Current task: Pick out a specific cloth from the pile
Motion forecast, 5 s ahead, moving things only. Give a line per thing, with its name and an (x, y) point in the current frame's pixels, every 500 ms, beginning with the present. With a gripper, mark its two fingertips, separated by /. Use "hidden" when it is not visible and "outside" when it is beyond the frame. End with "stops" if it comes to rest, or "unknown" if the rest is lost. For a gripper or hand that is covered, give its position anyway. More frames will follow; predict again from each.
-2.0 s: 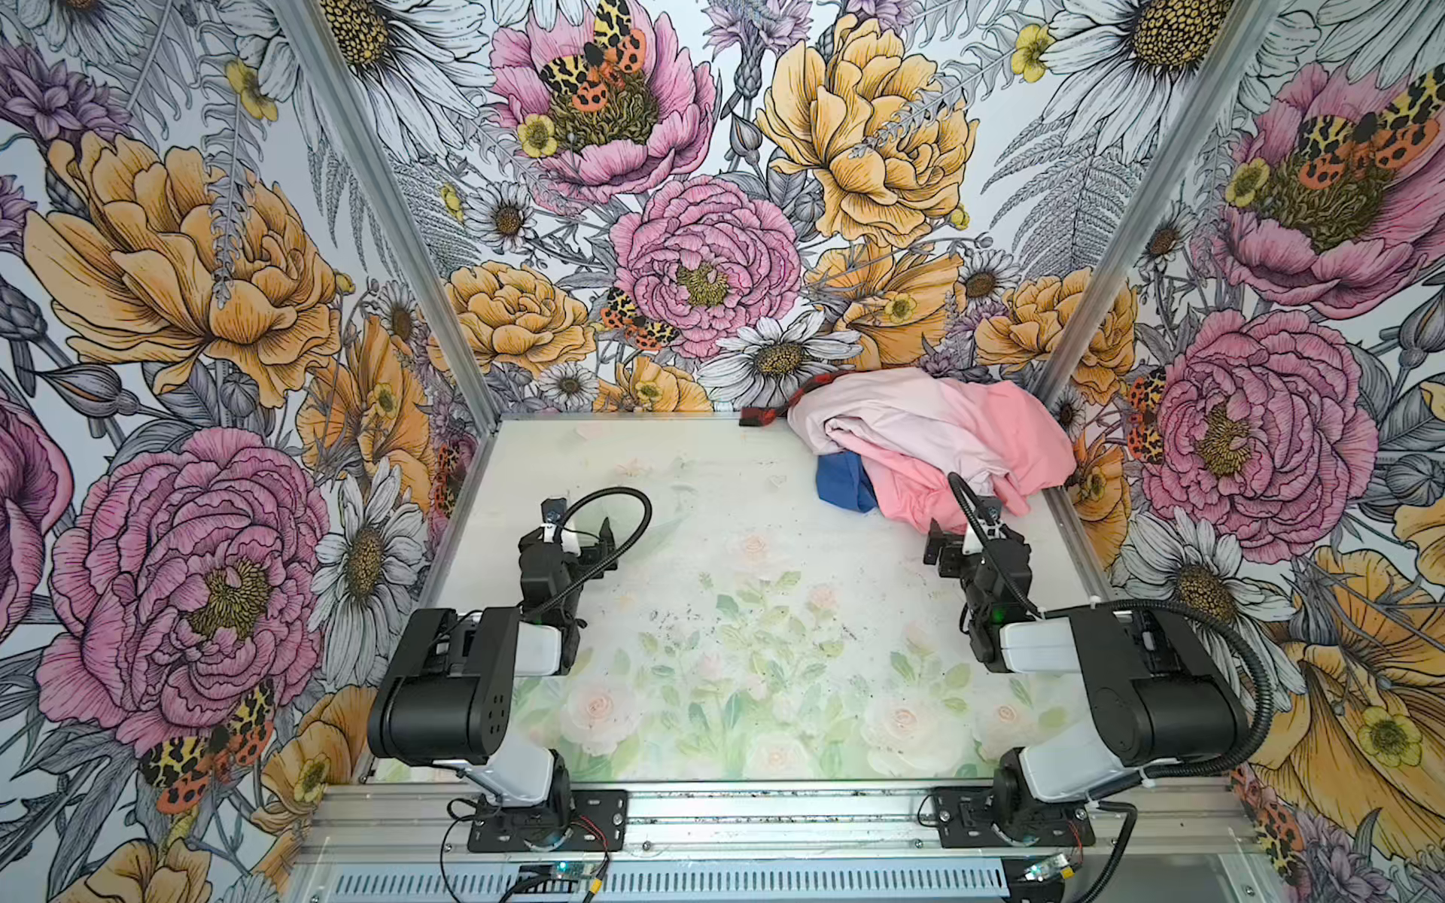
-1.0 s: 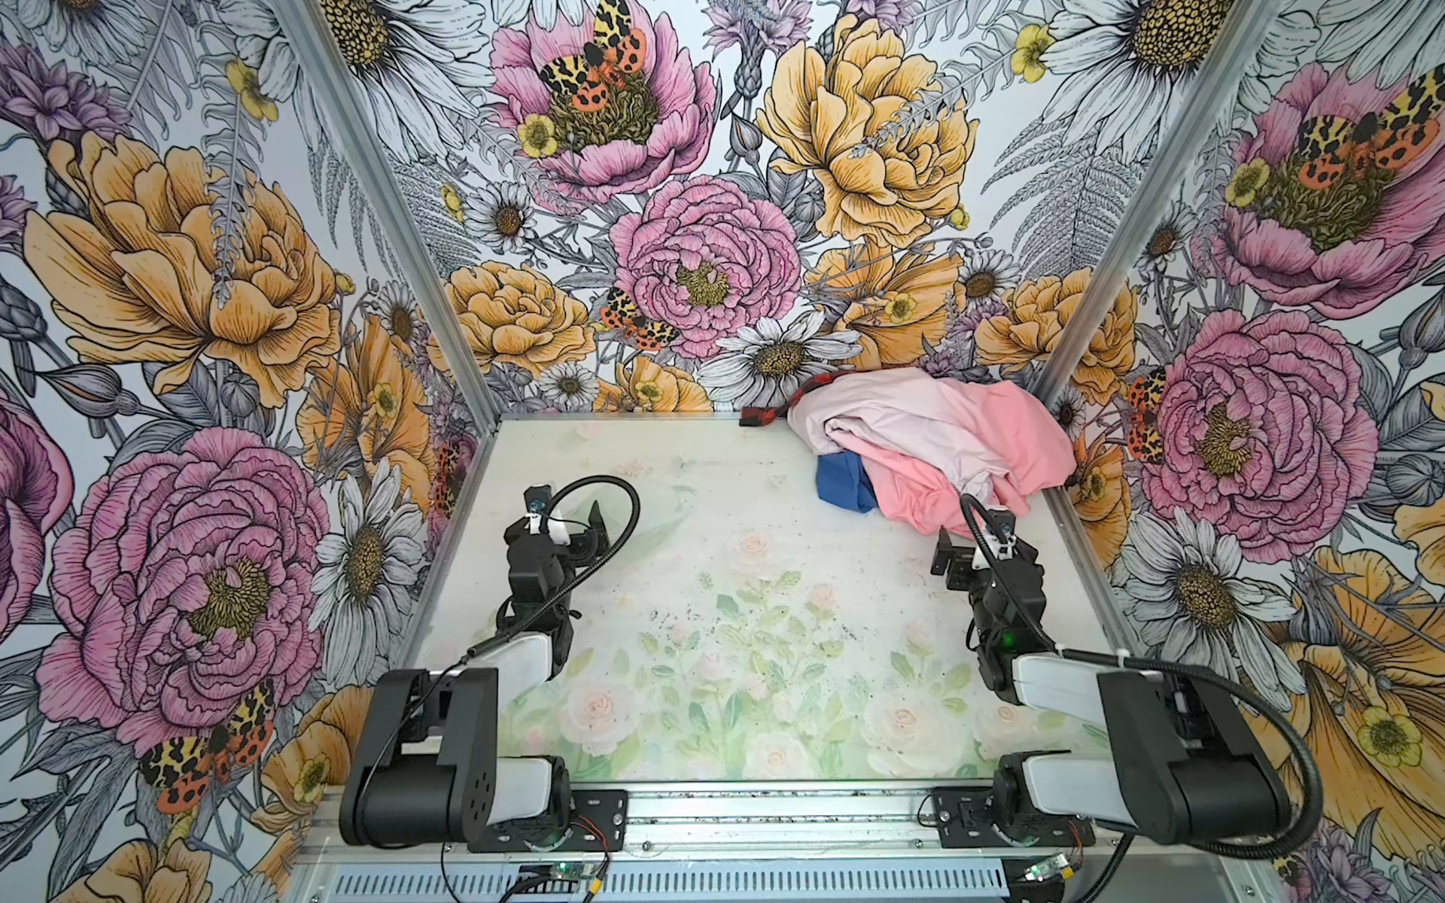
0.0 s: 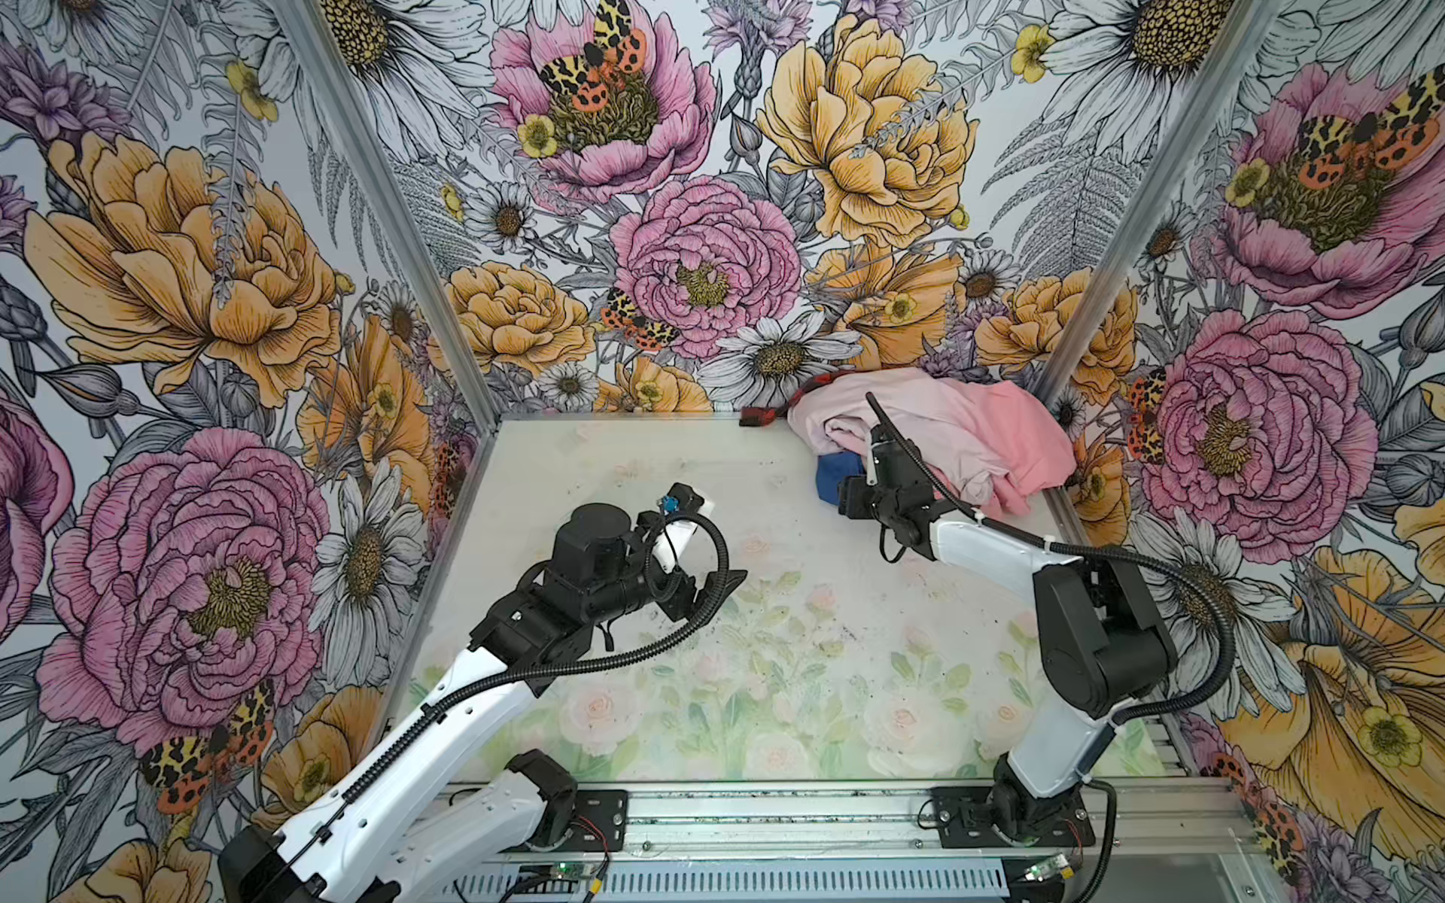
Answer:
blue cloth: (849, 479) (849, 479) (849, 479) (857, 472) (899, 436) (958, 366) (911, 434) (867, 575) (875, 574) stops
pink cloth: (937, 440) (937, 440) (937, 440) (937, 436) (937, 415) (964, 423) stops
red and black plaid shirt: (831, 418) (831, 418) (831, 418) (832, 418) (835, 418) (857, 437) (868, 447) stops
robot's left gripper: (697, 529)/(743, 574) (689, 529)/(735, 573) (693, 532)/(737, 576) (694, 529)/(737, 573) (694, 529)/(737, 573) (694, 529)/(736, 574) (675, 518)/(720, 566) (676, 515)/(721, 560) (767, 556)/(807, 600) (846, 535)/(874, 578) (889, 558)/(913, 603)
robot's right gripper: (839, 485)/(874, 486) (825, 494)/(857, 495) (825, 493)/(852, 493) (836, 490)/(845, 490) (869, 425)/(870, 425) (997, 132)/(999, 132) (989, 143)/(991, 142) (927, 480)/(929, 480) (911, 533)/(976, 544) (885, 631)/(938, 628) (877, 662)/(929, 650)

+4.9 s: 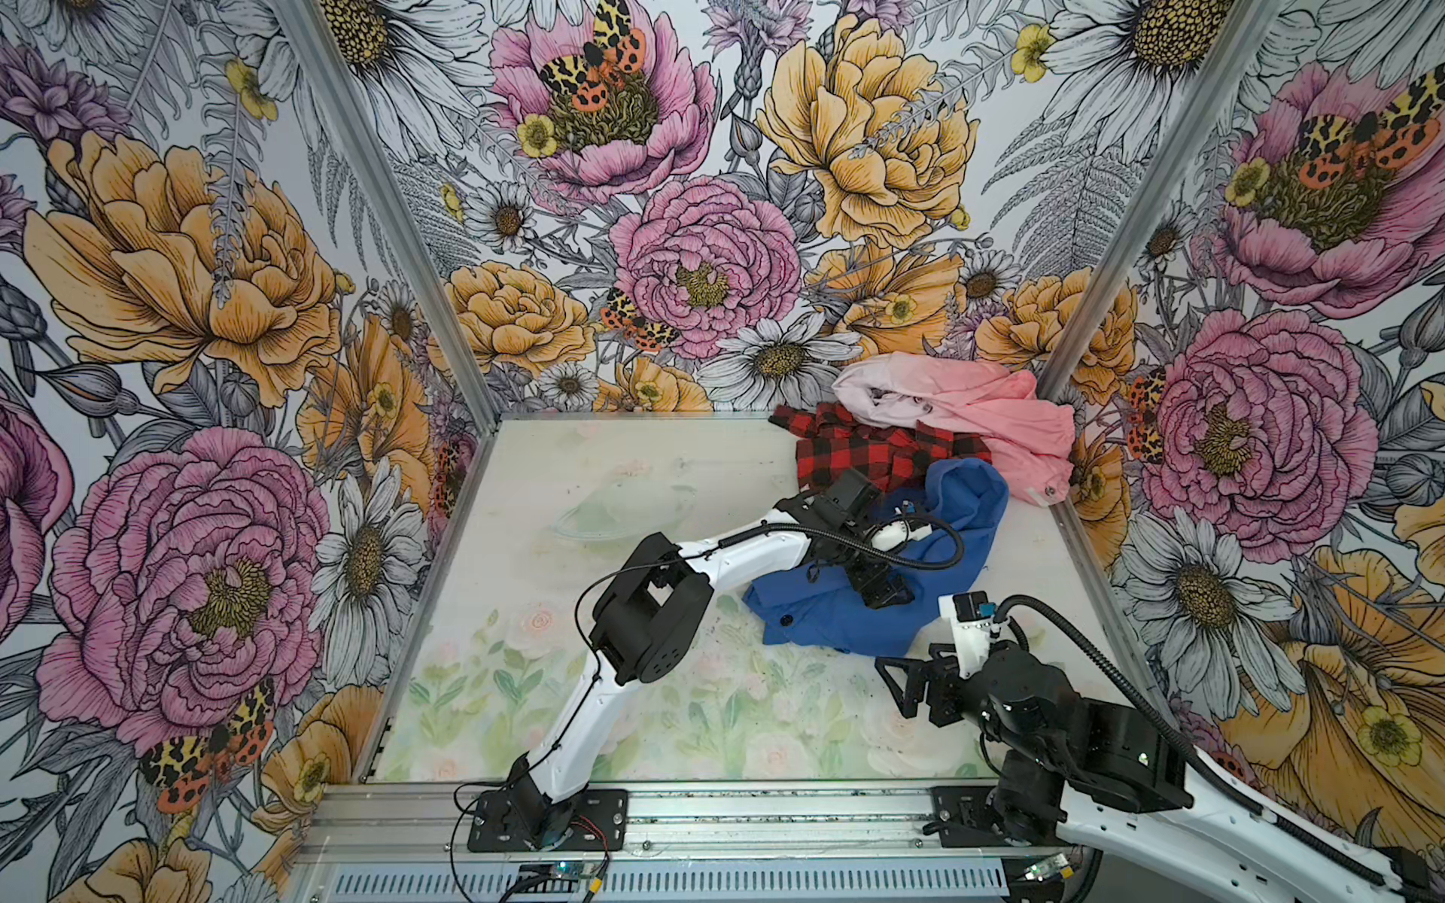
blue cloth: (878, 569) (881, 569) (858, 506) (695, 469) (574, 474) (531, 438) (554, 476) (565, 515) (552, 502) (570, 520) (580, 528)
pink cloth: (973, 418) (973, 418) (973, 418) (971, 435) (969, 449) stops
robot's left gripper: (888, 556)/(911, 600) (889, 574)/(896, 588) (861, 483)/(864, 486) (638, 238)/(646, 244) (503, 297)/(511, 299) (469, 304)/(476, 305) (553, 428)/(559, 428) (534, 464)/(538, 463) (547, 441)/(552, 440) (539, 472)/(595, 474) (519, 494)/(575, 519)
robot's right gripper: (877, 662)/(928, 651) (892, 644)/(945, 634) (928, 602)/(990, 590) (893, 581)/(961, 561) (862, 570)/(926, 549) (832, 574)/(891, 548) (764, 573)/(812, 540) (768, 558)/(816, 526) (770, 563)/(819, 532) (780, 555)/(829, 527) (783, 540)/(829, 516)

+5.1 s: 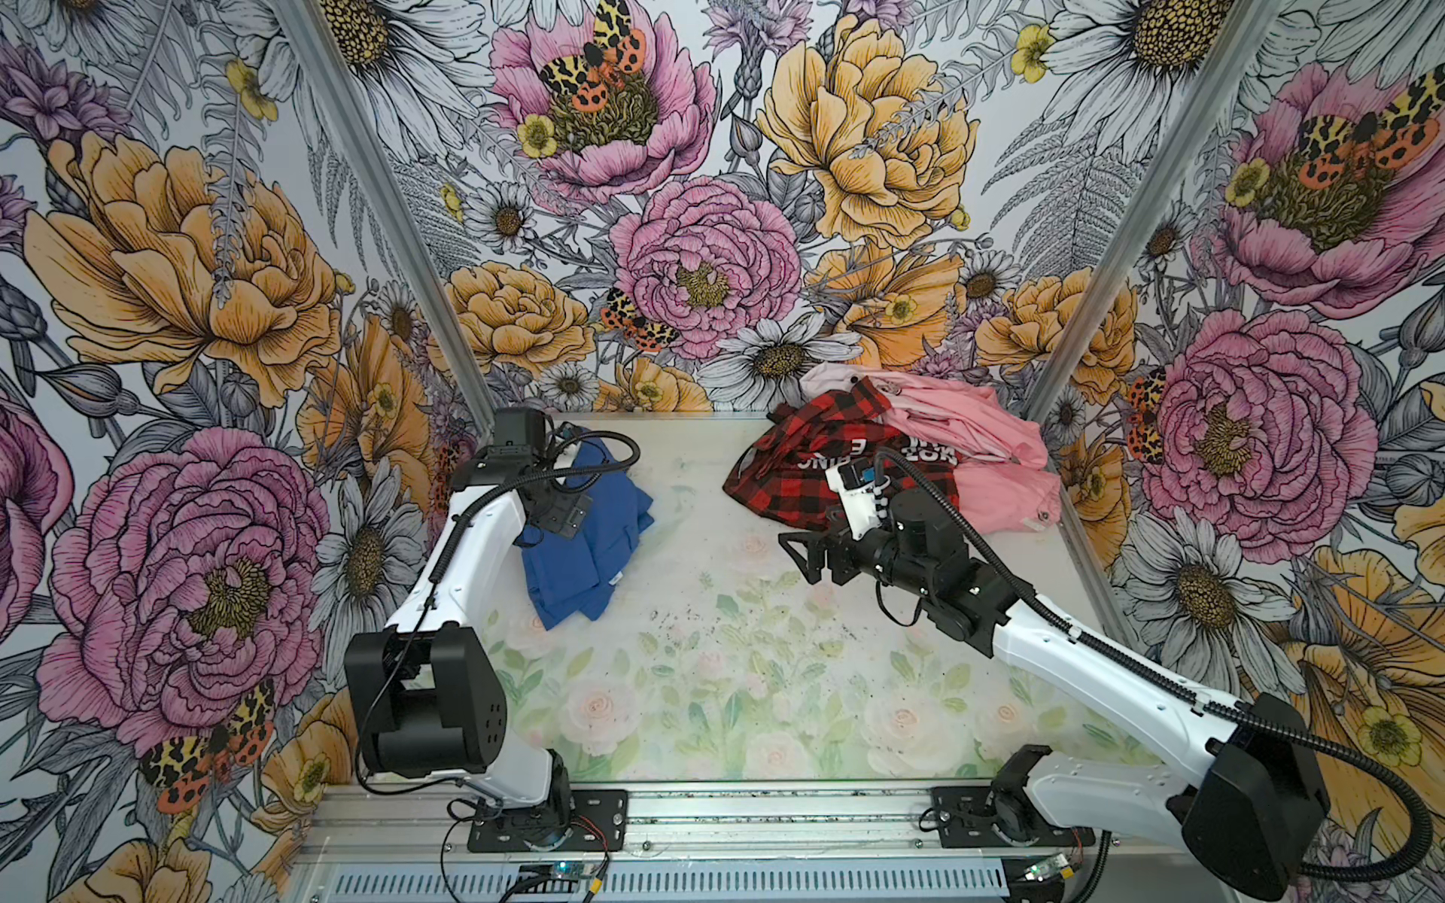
blue cloth: (580, 528) (576, 524) (578, 519) (578, 519) (596, 510) (608, 461) (598, 465) (585, 486) (572, 508) (598, 509) (605, 507)
robot's left gripper: (520, 491)/(574, 517) (501, 496)/(553, 504) (547, 507)/(594, 510) (571, 513)/(585, 514) (597, 492)/(603, 490) (618, 415)/(621, 411) (581, 451)/(578, 445) (523, 510)/(528, 503) (542, 524)/(550, 521) (566, 502)/(573, 503) (543, 485)/(596, 489)
robot's right gripper: (780, 538)/(825, 513) (786, 532)/(831, 507) (795, 532)/(840, 509) (809, 535)/(856, 512) (818, 539)/(867, 518) (812, 541)/(860, 520) (798, 544)/(844, 525) (797, 544)/(843, 526) (806, 544)/(853, 526) stops

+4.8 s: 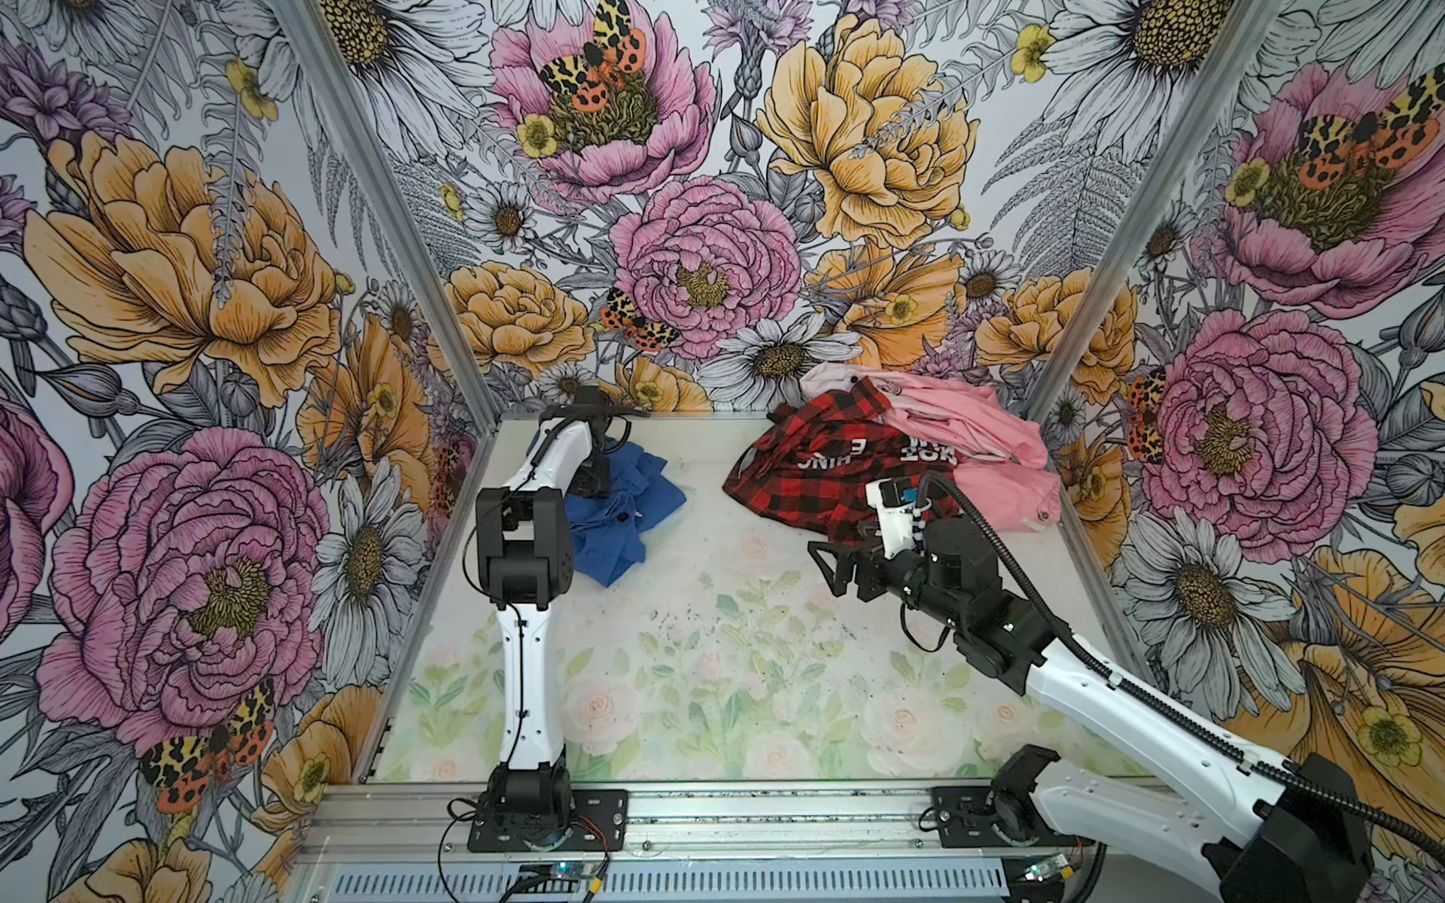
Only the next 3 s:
robot's left gripper: (556, 490)/(593, 496) (537, 470)/(595, 469) (538, 557)/(597, 553) (533, 536)/(594, 528) stops
robot's right gripper: (810, 545)/(858, 527) (823, 537)/(872, 523) (915, 500)/(972, 507) (971, 542)/(1037, 555) (951, 544)/(1013, 553) (932, 539)/(991, 540) (933, 521)/(992, 522)

